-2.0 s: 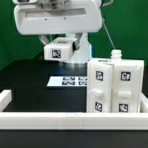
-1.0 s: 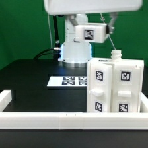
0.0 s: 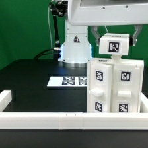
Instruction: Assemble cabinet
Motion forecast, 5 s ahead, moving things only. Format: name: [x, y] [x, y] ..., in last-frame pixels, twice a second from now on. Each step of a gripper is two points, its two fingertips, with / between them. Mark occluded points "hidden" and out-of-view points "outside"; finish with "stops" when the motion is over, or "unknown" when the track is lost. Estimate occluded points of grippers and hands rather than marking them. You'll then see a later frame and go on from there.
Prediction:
white rectangular cabinet top: [115, 44] [116, 48] [116, 51] [115, 52] [116, 52] [118, 52] [118, 52] [118, 52] [121, 52] [122, 52] [122, 52]
white cabinet body with doors: [115, 89] [115, 89] [115, 89] [115, 89] [116, 89] [118, 89] [118, 89] [117, 89] [118, 89] [119, 89] [120, 89]
gripper: [103, 45]/[128, 45] [105, 49]/[130, 50] [104, 51]/[130, 51] [102, 51]/[132, 52] [105, 51]/[134, 51] [108, 52]/[134, 52] [108, 52]/[133, 52] [109, 52]/[132, 53] [114, 51]/[132, 54] [121, 55]/[125, 57] [122, 54]/[126, 56]

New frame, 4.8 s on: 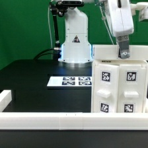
gripper: [123, 55]/[125, 57] [122, 44]/[129, 45] [122, 41]/[135, 41] [117, 38]/[145, 37] [113, 40]/[143, 37] [111, 39]/[137, 36] [117, 44]/[128, 41] [120, 44]/[121, 41] [123, 50]/[118, 46] [119, 56]/[115, 51] [117, 56]/[116, 51]

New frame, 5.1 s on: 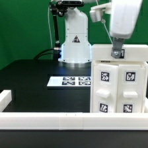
white rectangular cabinet top: [120, 53] [120, 54] [121, 54] [118, 54] [119, 54] [121, 54] [123, 54] [122, 55] [120, 56] stops
gripper: [115, 55]/[116, 51] [107, 55]/[125, 52] [106, 54]/[129, 53] [108, 54]/[133, 54] [111, 53]/[133, 55] [119, 53]/[131, 56] [125, 54]/[127, 57] [128, 54]/[128, 57] [124, 43]/[138, 42] [120, 44]/[142, 42] [117, 45]/[147, 43]

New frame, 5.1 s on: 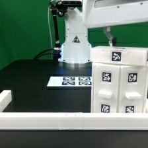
white rectangular cabinet top: [120, 56] [120, 56] [120, 56] [120, 56] [120, 56] [120, 56] [120, 56] [119, 55] [121, 56] [122, 56] [123, 56]
gripper: [117, 45]/[147, 43] [117, 43]/[142, 41] [116, 46]/[133, 42] [117, 51]/[126, 48] [114, 55]/[123, 51] [110, 54]/[127, 52] [108, 54]/[133, 53] [109, 52]/[134, 53] [114, 52]/[133, 54] [120, 53]/[130, 55] [124, 53]/[126, 55]

